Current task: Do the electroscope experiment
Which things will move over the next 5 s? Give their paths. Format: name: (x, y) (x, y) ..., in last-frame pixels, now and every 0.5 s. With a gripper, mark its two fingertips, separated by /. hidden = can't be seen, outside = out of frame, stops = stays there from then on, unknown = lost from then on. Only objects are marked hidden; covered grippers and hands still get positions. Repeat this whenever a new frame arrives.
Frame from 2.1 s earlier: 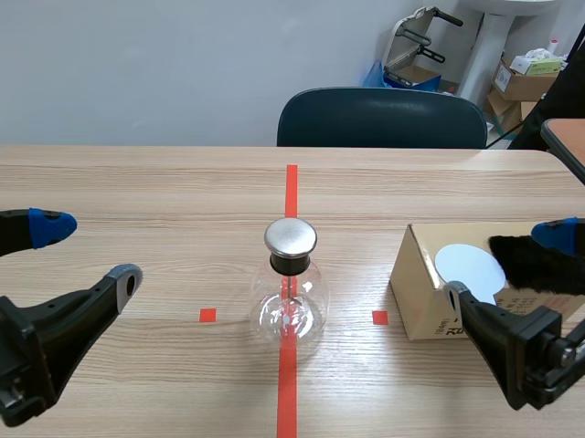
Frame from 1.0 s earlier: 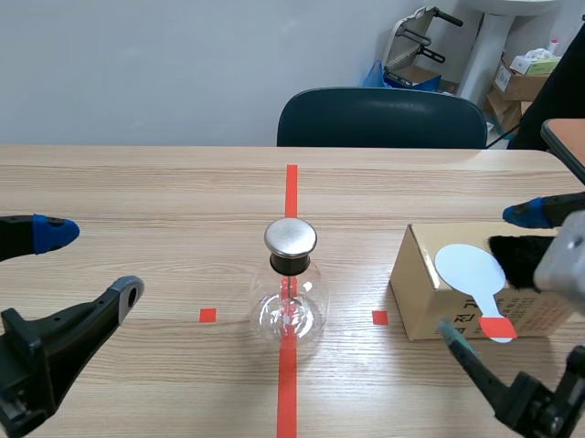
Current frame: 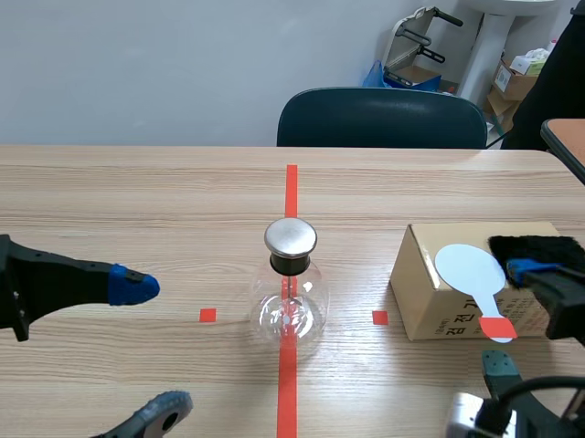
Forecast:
robot's left gripper: (160, 301)/(185, 394) (154, 311)/(173, 415) (150, 320)/(169, 424) (150, 317)/(170, 418) stops
robot's right gripper: (486, 357)/(513, 279) (489, 349)/(507, 275) (495, 325)/(499, 306) (494, 316)/(495, 315) (494, 316)/(495, 315) (494, 316)/(495, 315) (494, 316)/(495, 315) (494, 316)/(495, 315) (494, 317)/(495, 316) (493, 324)/(494, 323) (493, 324)/(494, 323)

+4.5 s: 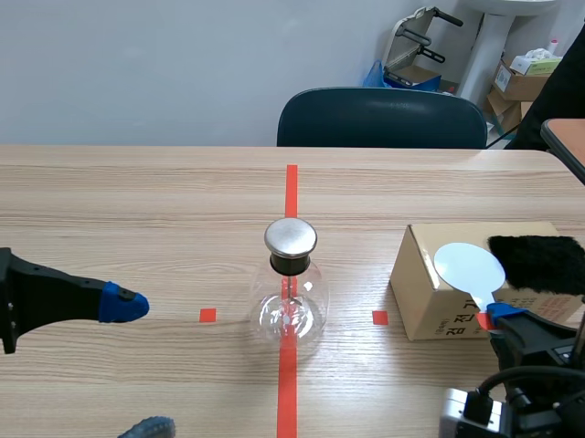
white plastic paddle with red tape: (473, 277) (473, 277) (474, 273) (460, 227) (418, 176) (371, 193) (367, 201) stops
robot's left gripper: (149, 318)/(169, 418) (149, 318)/(169, 418) (148, 315)/(170, 413) (152, 321)/(166, 368) (204, 330)/(205, 332) (230, 309)/(230, 309) (239, 308)/(239, 308) (235, 307)/(235, 307) (239, 313)/(239, 313) stops
robot's right gripper: (493, 324)/(494, 323) (493, 324)/(494, 323) (495, 317)/(495, 316) (495, 260)/(495, 258) (430, 214)/(431, 213) (378, 228)/(378, 227) (381, 239)/(381, 238) (384, 242)/(385, 241) stops

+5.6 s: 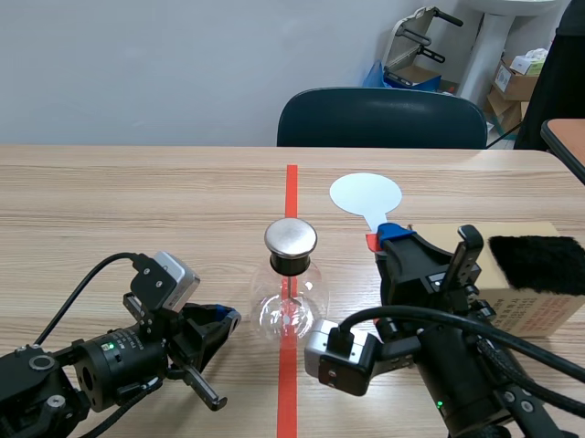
white plastic paddle with red tape: (369, 203) (369, 203) (369, 203) (369, 203) (349, 209) (316, 221) (287, 233) (283, 235) (333, 219) (409, 197) (414, 197)
robot's right gripper: (384, 242)/(385, 241) (384, 242)/(385, 241) (384, 242)/(385, 241) (384, 242)/(385, 241) (384, 242)/(385, 241) (355, 251)/(356, 250) (312, 274)/(312, 273) (308, 276)/(308, 275) (350, 254)/(350, 252) (418, 236)/(418, 235) (433, 235)/(433, 233)

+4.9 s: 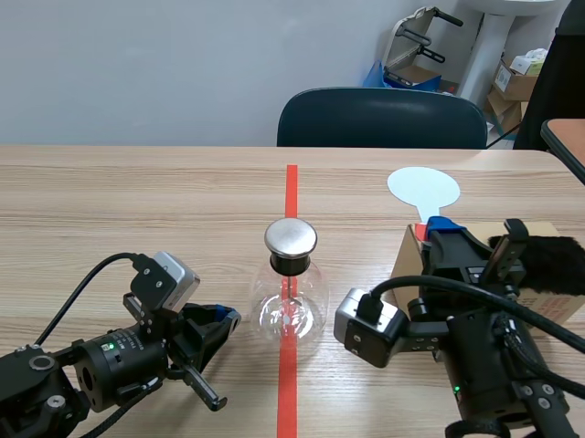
white plastic paddle with red tape: (425, 195) (372, 202) (303, 224) (289, 231) (325, 221) (405, 200) (424, 196) stops
robot's right gripper: (433, 235)/(433, 233) (387, 241)/(387, 240) (330, 263)/(330, 262) (316, 271)/(316, 270) (346, 255)/(346, 254) (421, 236)/(421, 235) (435, 235)/(435, 234) stops

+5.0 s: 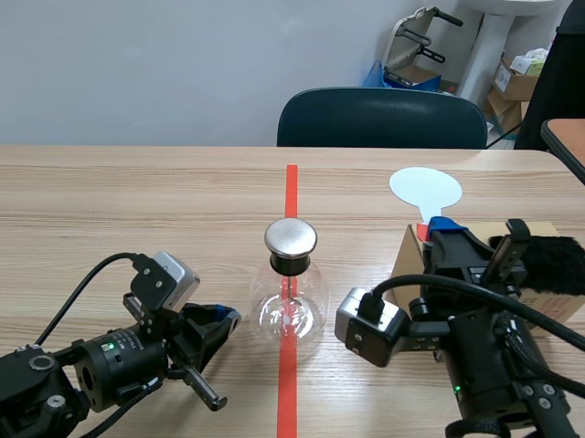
white plastic paddle with red tape: (428, 196) (427, 196) (427, 195) (438, 189) (512, 193) (575, 205) (574, 253) (563, 275) (552, 279) (533, 283) hidden
robot's left gripper: (239, 317)/(239, 317) (239, 317)/(239, 317) (224, 306)/(244, 324) (173, 297)/(194, 331) (119, 349)/(119, 410) (77, 345)/(83, 412) (84, 376)/outside (84, 375)/outside (80, 369)/outside stops
robot's right gripper: (435, 235)/(435, 234) (434, 235)/(434, 234) (434, 234)/(434, 233) (437, 221)/(437, 220) (531, 252)/(532, 251) outside outside (582, 329)/(583, 328) (557, 333)/(557, 332) (562, 332)/(563, 331) outside

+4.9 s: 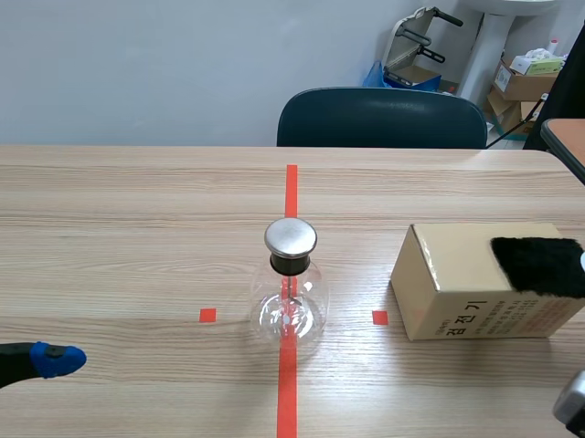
white plastic paddle with red tape: hidden (574, 278) (529, 285) (511, 291) (538, 283) (583, 269) (582, 270) (582, 273) (568, 286) (540, 298) hidden
robot's right gripper: outside outside (564, 333)/(564, 332) (543, 339)/(543, 338) (557, 333)/(557, 333) outside outside outside (561, 343)/(562, 342) (547, 357)/(548, 356) (569, 352)/(569, 351)

